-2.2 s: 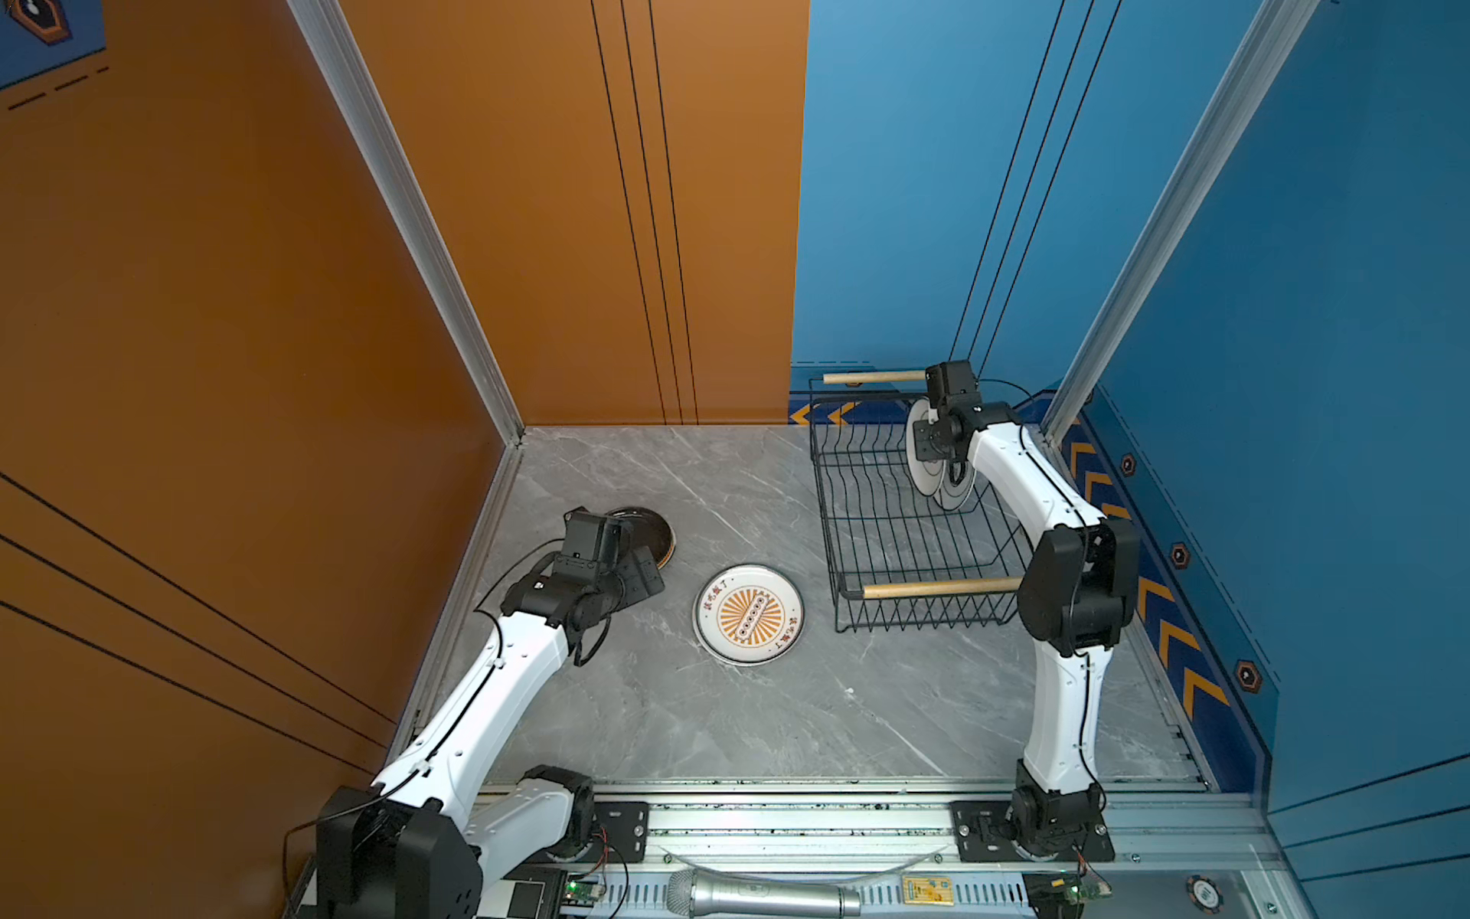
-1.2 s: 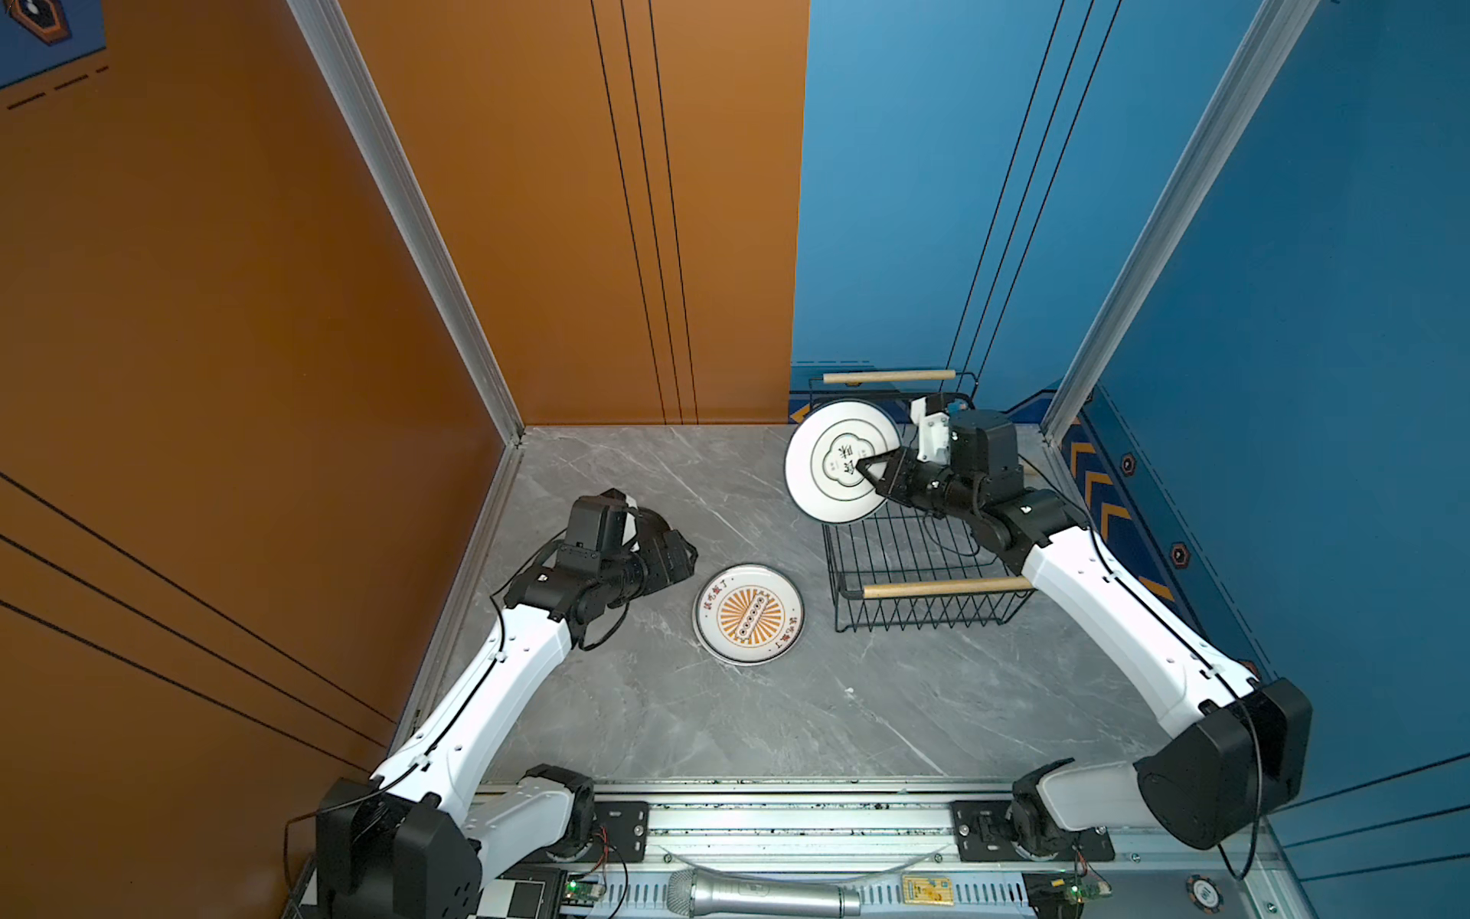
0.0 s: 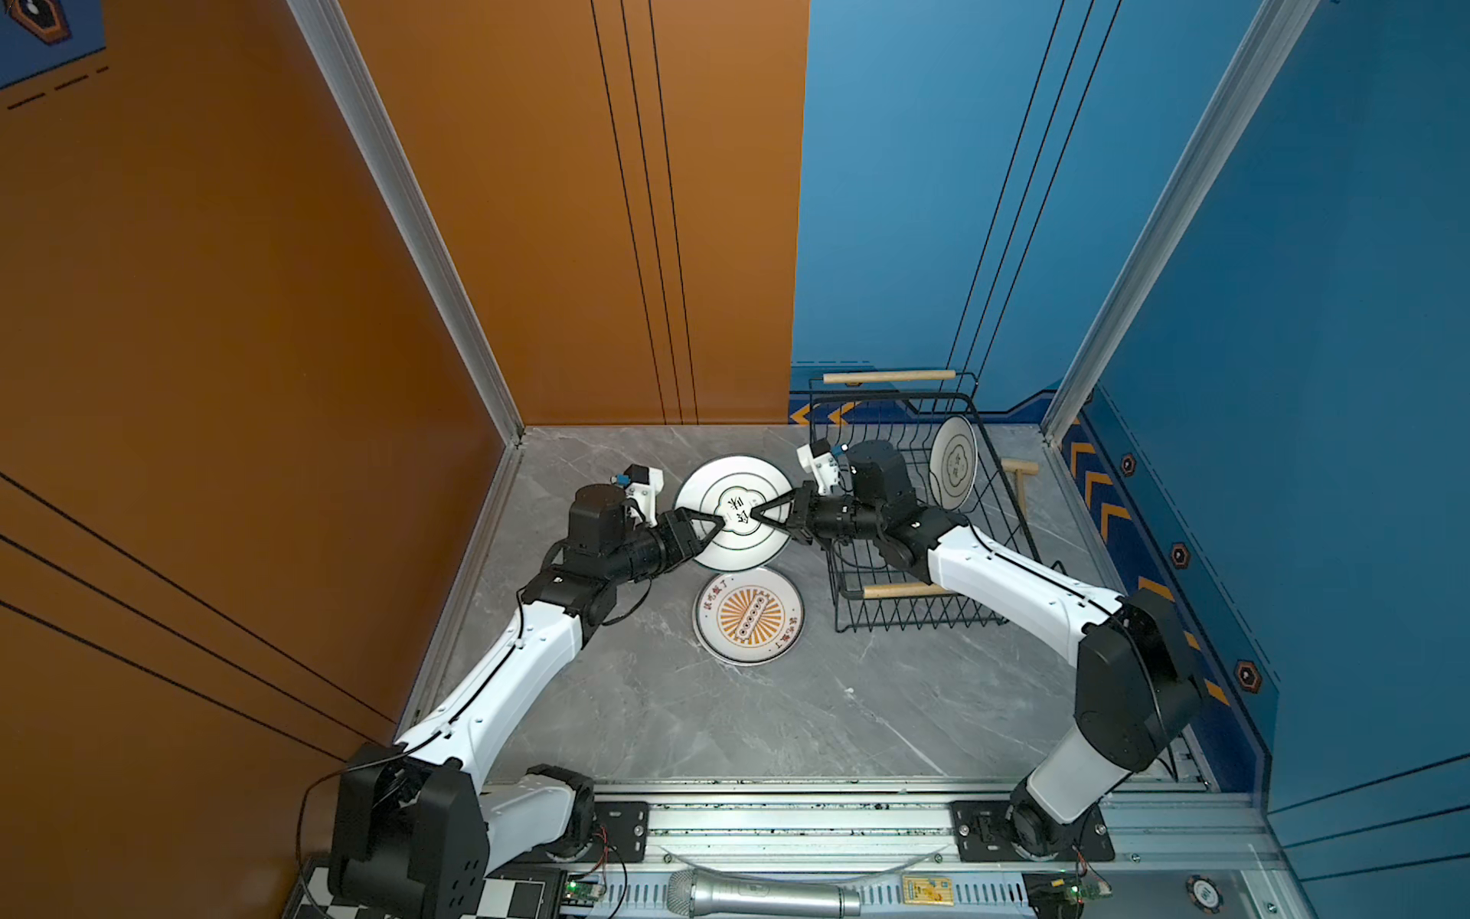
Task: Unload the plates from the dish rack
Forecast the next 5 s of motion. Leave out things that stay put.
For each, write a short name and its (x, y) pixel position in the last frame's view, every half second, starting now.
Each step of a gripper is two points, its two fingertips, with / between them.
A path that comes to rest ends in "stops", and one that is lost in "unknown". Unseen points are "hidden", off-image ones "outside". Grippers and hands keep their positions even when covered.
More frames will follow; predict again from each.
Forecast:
white plate with dark rim: (735, 512) (733, 505) (720, 526) (709, 551) (708, 597) (712, 607) (727, 608) (743, 609) stops
robot's left gripper: (707, 533)/(724, 522) (706, 524)/(713, 517) (698, 519)/(700, 516) (679, 561)/(681, 559) (680, 603)/(683, 601) (685, 614)/(690, 609) (697, 628)/(706, 621) (697, 633)/(722, 616) (689, 637)/(737, 614) (666, 631)/(718, 610) (648, 614)/(702, 595)
robot's right gripper: (754, 515)/(756, 517) (750, 510)/(753, 513) (730, 505)/(754, 523) (796, 491)/(840, 505) (864, 498)/(912, 513) (873, 501)/(922, 516) (875, 504)/(924, 519) (876, 506)/(924, 521) (877, 508)/(925, 524) (914, 492)/(963, 512) (936, 464)/(988, 483)

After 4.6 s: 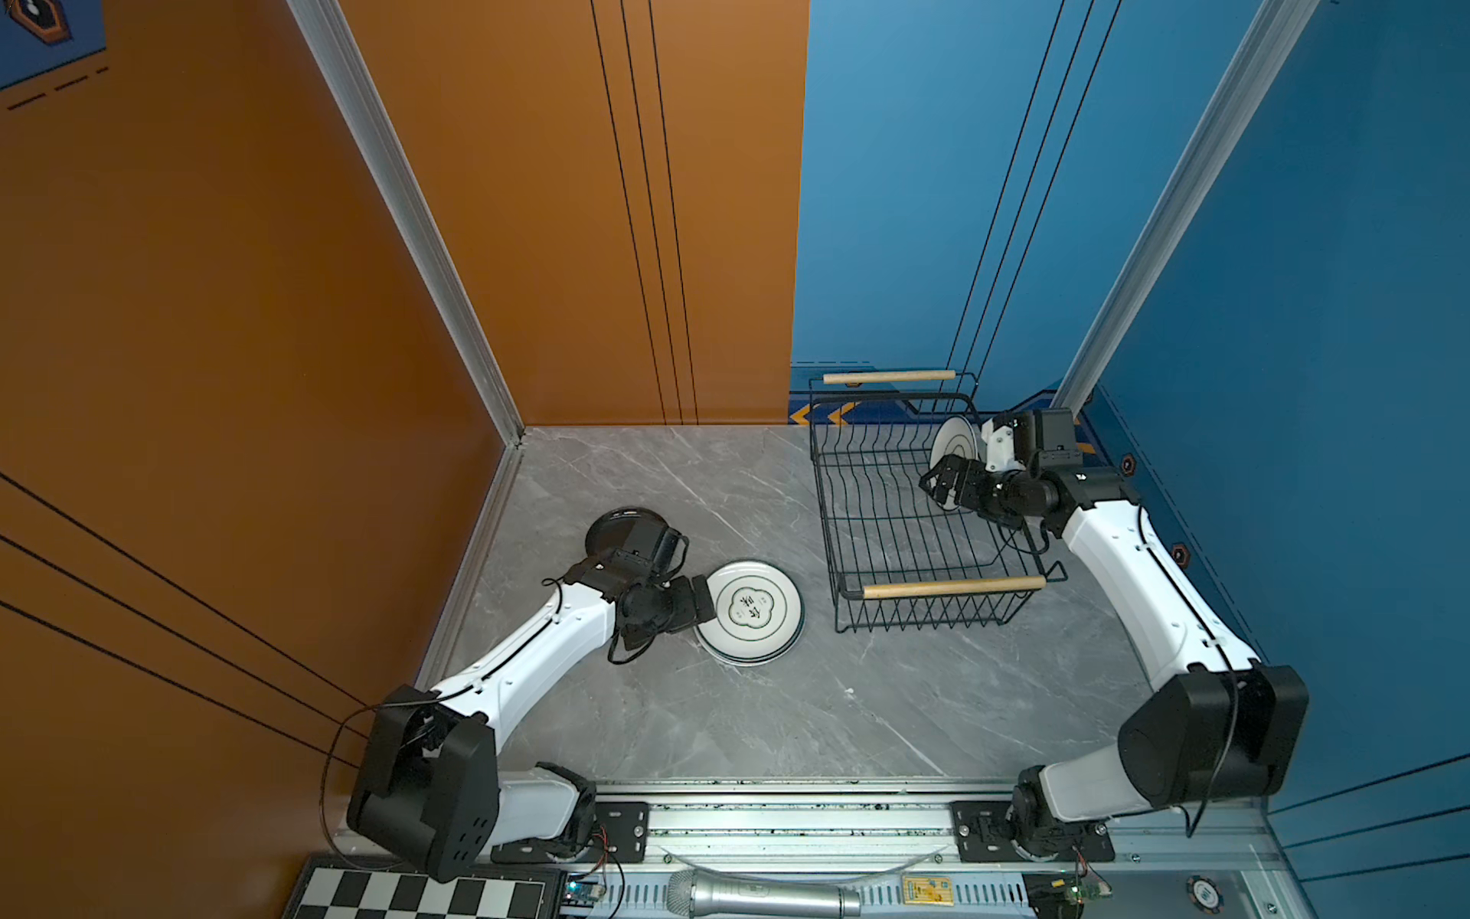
white plate with dark rim: (953, 464) (953, 464) (953, 464) (952, 463) (951, 462) (947, 462) (950, 453) (958, 412) (944, 398) (895, 436) (816, 479)
robot's left gripper: (658, 630)/(711, 609) (646, 612)/(700, 593) (630, 605)/(683, 581) (632, 601)/(684, 577) (633, 601)/(685, 578) (632, 604)/(683, 580) (636, 600)/(687, 576) (639, 597)/(690, 576) (635, 597)/(685, 575) (674, 561)/(719, 545) (707, 527)/(741, 513)
robot's right gripper: (924, 483)/(975, 503) (935, 461)/(986, 480) (931, 457)/(981, 472) (939, 462)/(972, 469) (947, 468)/(969, 472) (960, 471)/(964, 471) (961, 468)/(965, 468) (975, 418)/(980, 418) (957, 408)/(962, 408) (904, 462)/(907, 463) (822, 505)/(824, 507)

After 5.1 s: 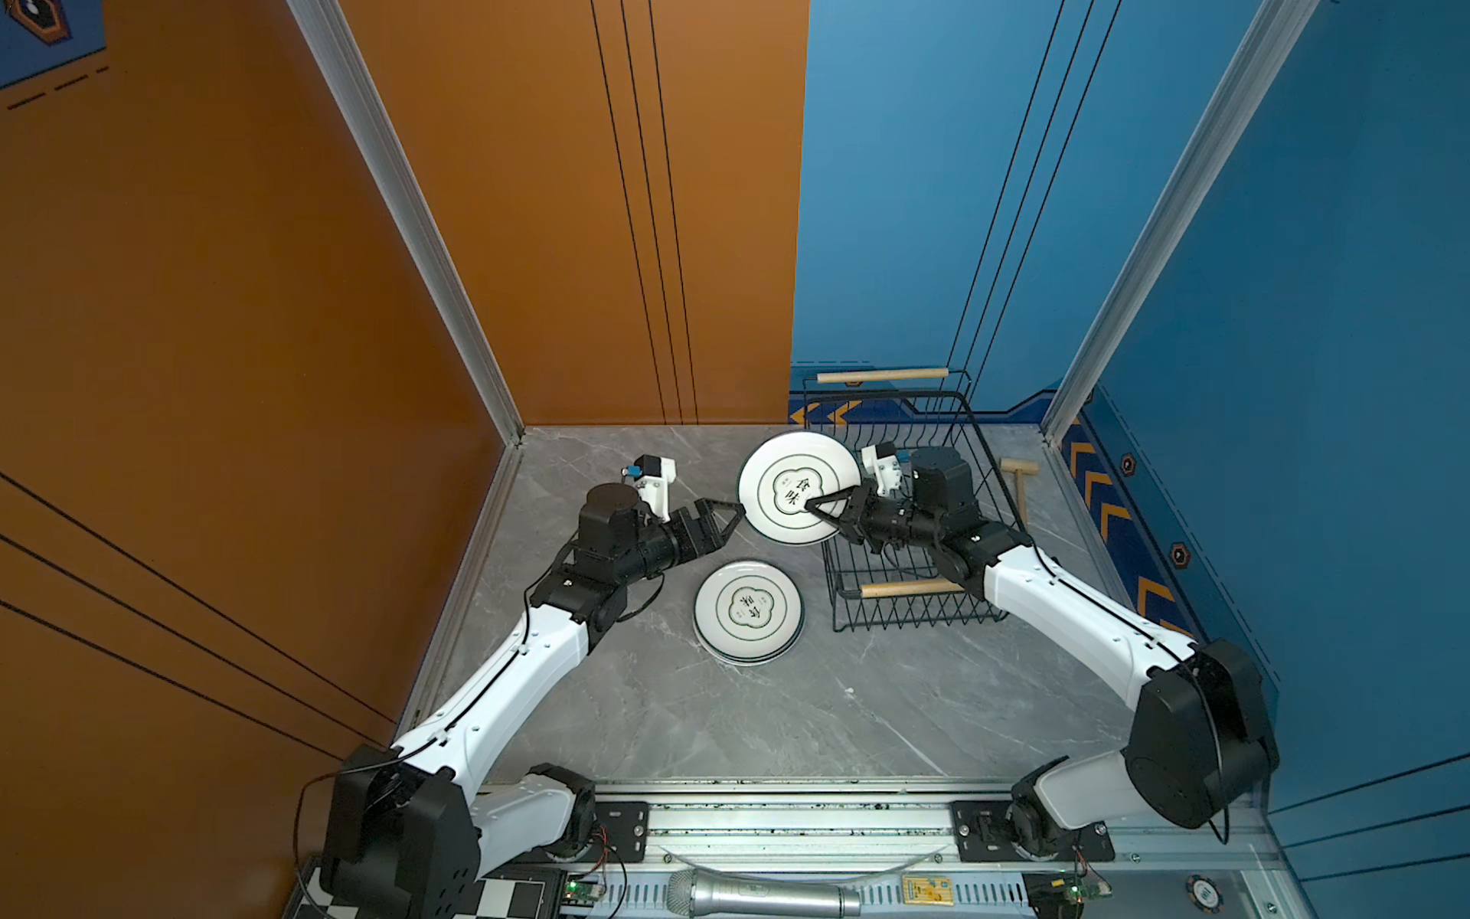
white plate with dark rim: (799, 487) (765, 496) (747, 495) (731, 506) (702, 542) (698, 567) (702, 589) (704, 603) (707, 607) (714, 605) (723, 610)
robot's left gripper: (711, 525)/(744, 510) (728, 511)/(746, 499) (726, 503)/(729, 499) (717, 513)/(720, 510) (680, 547)/(683, 543) (665, 587)/(669, 583) (683, 601)/(687, 597) (683, 608)/(688, 604) (686, 613)/(691, 609) (694, 609)/(699, 606) (696, 622)/(706, 615)
robot's right gripper: (810, 507)/(811, 510) (778, 517)/(779, 519) (758, 512)/(759, 515) (743, 513)/(756, 531) (794, 488)/(840, 501) (891, 496)/(955, 496) (906, 509)/(970, 510) (914, 515)/(979, 516) stops

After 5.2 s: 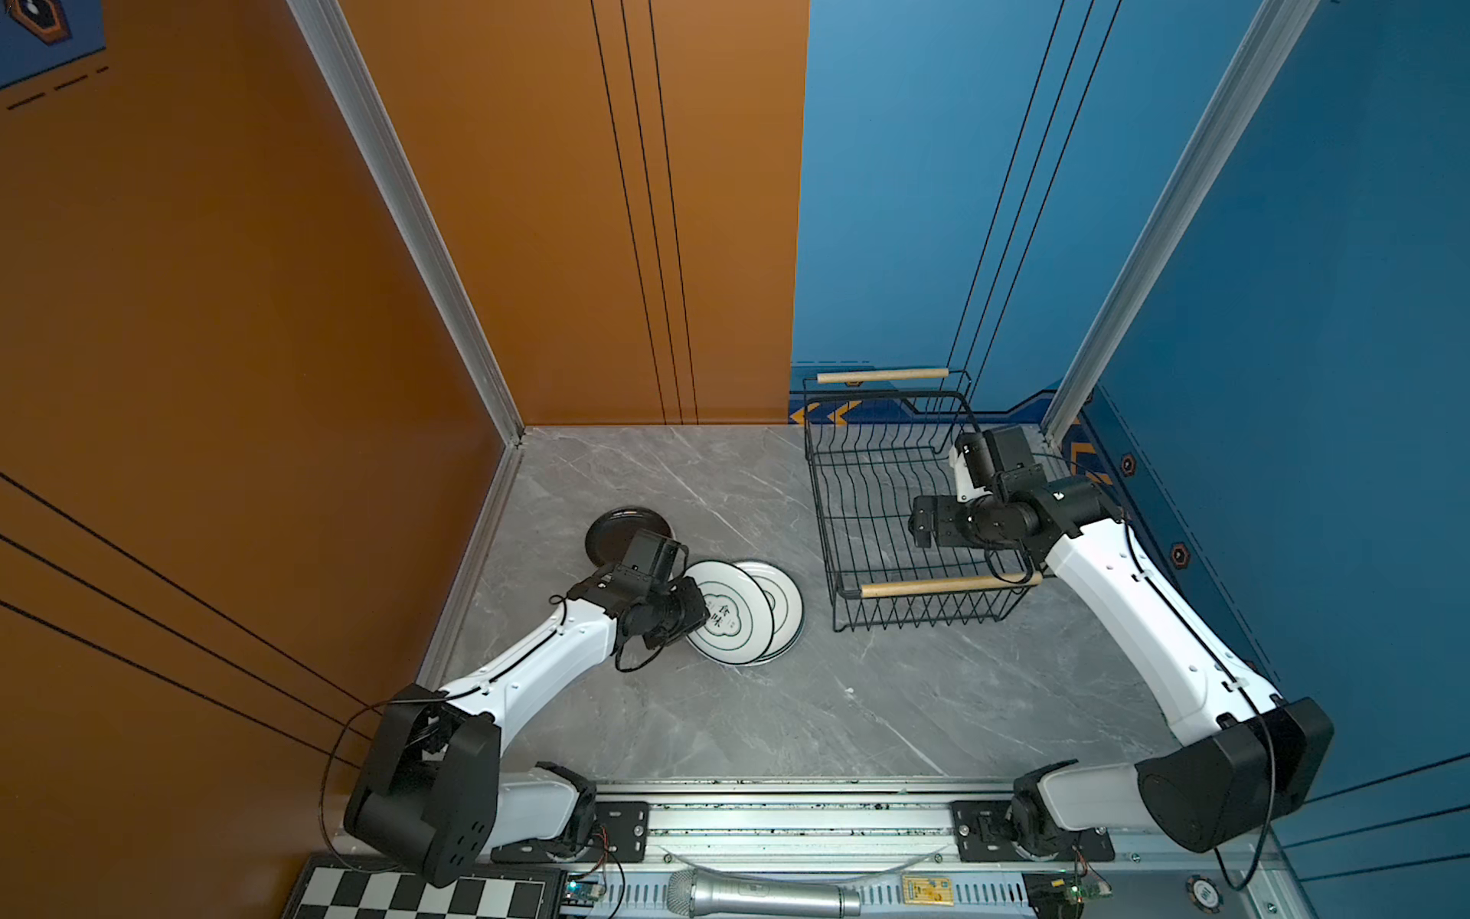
robot's left gripper: (698, 621)/(708, 615) (699, 627)/(716, 617) (700, 628)/(717, 619) (700, 630)/(724, 617) (700, 628)/(728, 614) (697, 628)/(728, 614) (655, 591)/(695, 575) (605, 560)/(661, 538) (591, 555)/(649, 533) (587, 554)/(643, 532) (576, 553)/(634, 532)
robot's right gripper: (914, 526)/(977, 527) (918, 529)/(981, 531) (921, 533)/(984, 535) (925, 535)/(988, 538) (924, 538)/(986, 542) (924, 538)/(987, 542) (931, 524)/(994, 529) (1018, 467)/(1084, 492) (1096, 504)/(1154, 548) (1059, 535)/(1114, 572) (1029, 538)/(1085, 570)

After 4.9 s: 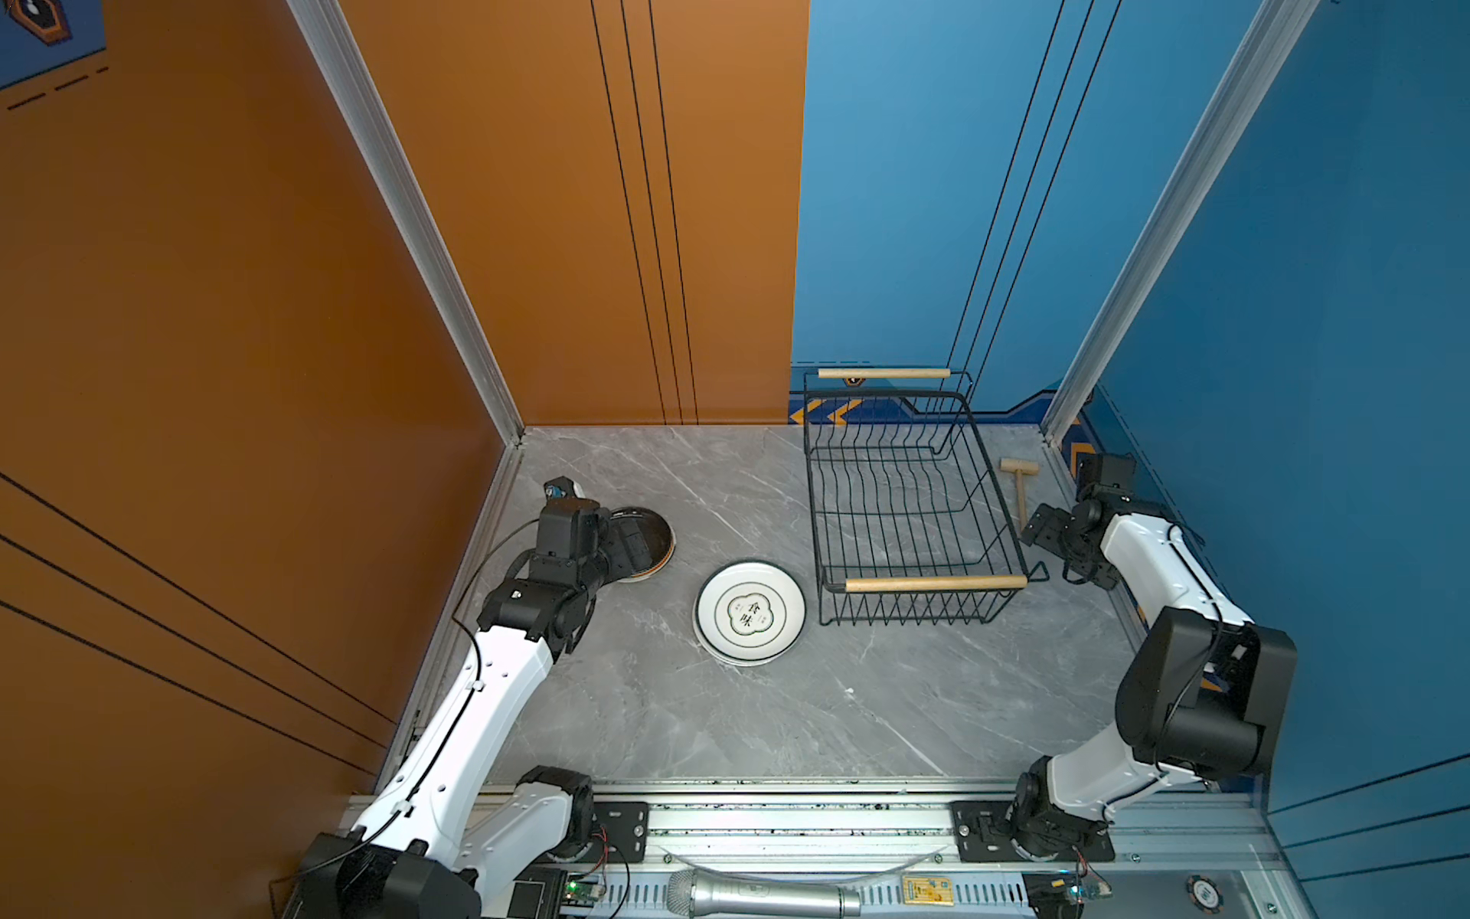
black wire dish rack with wooden handles: (907, 501) (896, 494) (880, 489) (855, 483) stops
robot's right gripper: (1033, 539)/(1090, 571) (1009, 532)/(1065, 561) (976, 536)/(1029, 560) (937, 528)/(987, 547) (922, 526)/(970, 543) (954, 518)/(1004, 538) (956, 524)/(1009, 537) (958, 517)/(1015, 523) (972, 538)/(1030, 548) (961, 554)/(1018, 563) (953, 544)/(1009, 551)

